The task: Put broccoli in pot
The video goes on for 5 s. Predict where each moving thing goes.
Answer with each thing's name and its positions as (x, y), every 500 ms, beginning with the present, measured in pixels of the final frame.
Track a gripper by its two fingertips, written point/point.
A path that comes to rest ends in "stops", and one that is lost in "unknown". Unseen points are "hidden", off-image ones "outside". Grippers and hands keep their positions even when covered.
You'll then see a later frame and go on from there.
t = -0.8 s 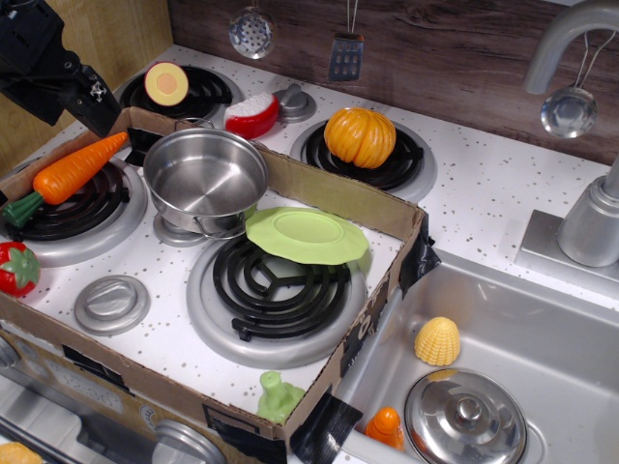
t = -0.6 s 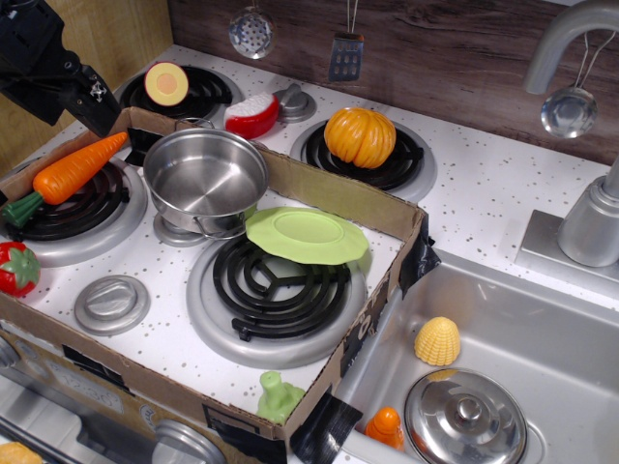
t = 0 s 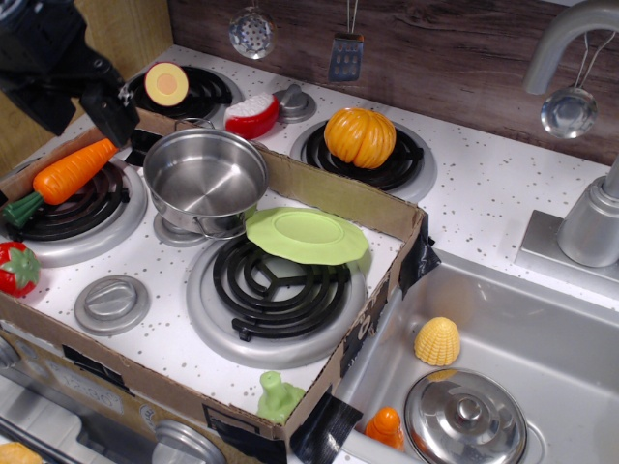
light green toy broccoli: (279, 398) (279, 398) (279, 398) (279, 398) (279, 398) (279, 398) (279, 398) (273, 400) (263, 399) (223, 339) (202, 238)
black robot gripper: (57, 133)/(121, 146) (70, 151)/(150, 170) (132, 218)/(212, 246) (171, 270)/(251, 301) (195, 310)/(277, 342) (214, 347)/(297, 380) (212, 367)/(293, 398) (227, 384)/(285, 405) (243, 393)/(276, 404) (205, 330)/(235, 340) (185, 227)/(213, 237)

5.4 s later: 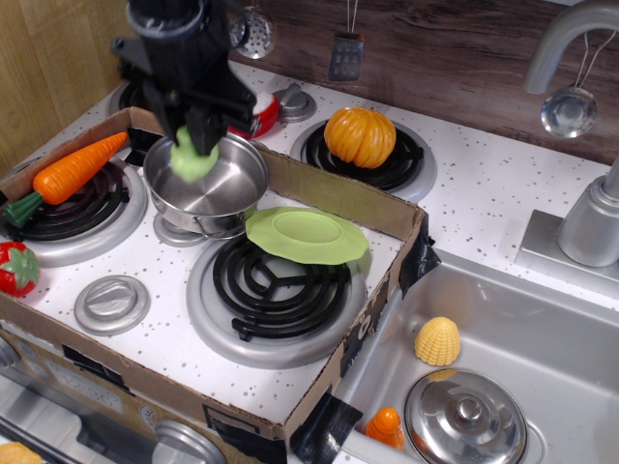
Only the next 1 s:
light green toy broccoli: (192, 156) (217, 167) (242, 197)
black robot gripper: (177, 144)/(204, 155) (194, 138)/(227, 151) (172, 139)/(232, 161)

